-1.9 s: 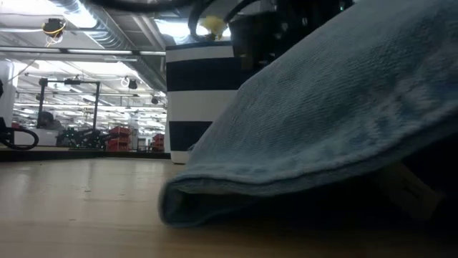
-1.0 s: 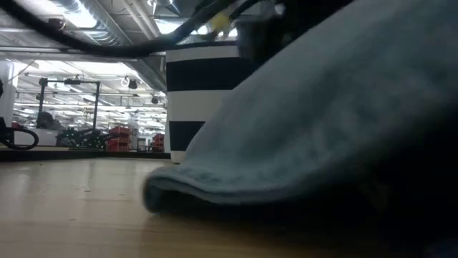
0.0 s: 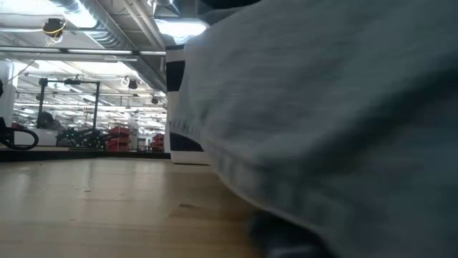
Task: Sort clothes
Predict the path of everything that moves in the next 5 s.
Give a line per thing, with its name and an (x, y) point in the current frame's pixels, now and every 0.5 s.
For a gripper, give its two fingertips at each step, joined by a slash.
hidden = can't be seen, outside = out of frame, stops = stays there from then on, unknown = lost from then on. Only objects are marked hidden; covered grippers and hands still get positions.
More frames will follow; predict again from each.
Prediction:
light blue denim garment: (336, 97) (322, 72) (308, 47) (305, 24) (298, 21) (291, 44) (290, 58) (290, 59) (290, 61) stops

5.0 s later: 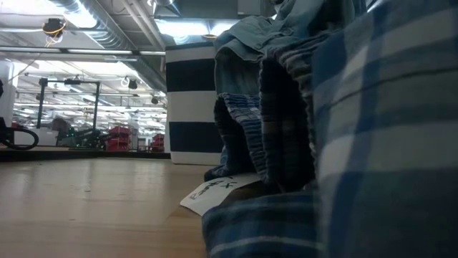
light blue denim garment: (288, 63) (284, 46) (267, 23) (254, 45) (252, 52) stops
blue plaid shorts: (351, 147) (351, 147) (351, 147) (351, 147) (351, 147) (351, 147) (351, 147) (349, 147) (331, 146) (334, 144) (336, 143)

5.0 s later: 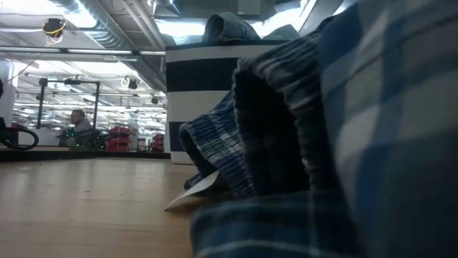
blue plaid shorts: (336, 143) (295, 138) (265, 136) (268, 146) (292, 158) (298, 144) (269, 78) (250, 23) (264, 15) (276, 47) hidden
right gripper: outside outside outside outside (299, 143)/(314, 143) (304, 143)/(313, 143) outside outside outside (255, 45)/(266, 45) (235, 82)/(245, 82)

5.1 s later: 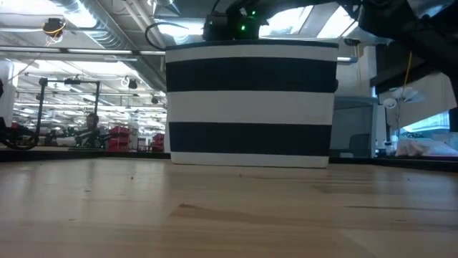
left gripper: outside outside outside outside outside (121, 10)/(129, 0) (107, 54)/(119, 13) (98, 80)/(113, 44) (98, 84)/(114, 47) (99, 88)/(115, 49) (99, 88)/(116, 49)
right gripper: (231, 90)/(241, 90) (245, 42)/(252, 40) outside outside (367, 22)/(352, 0) (371, 62)/(361, 38) (371, 55)/(369, 34) (377, 66)/(376, 44) (378, 66)/(375, 45) (378, 72)/(373, 52) (379, 88)/(374, 73)

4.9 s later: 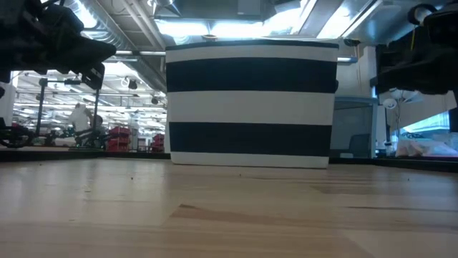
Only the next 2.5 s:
right gripper: (377, 94)/(370, 81) (386, 64)/(391, 42) (385, 64)/(382, 46) (384, 64)/(376, 49) stops

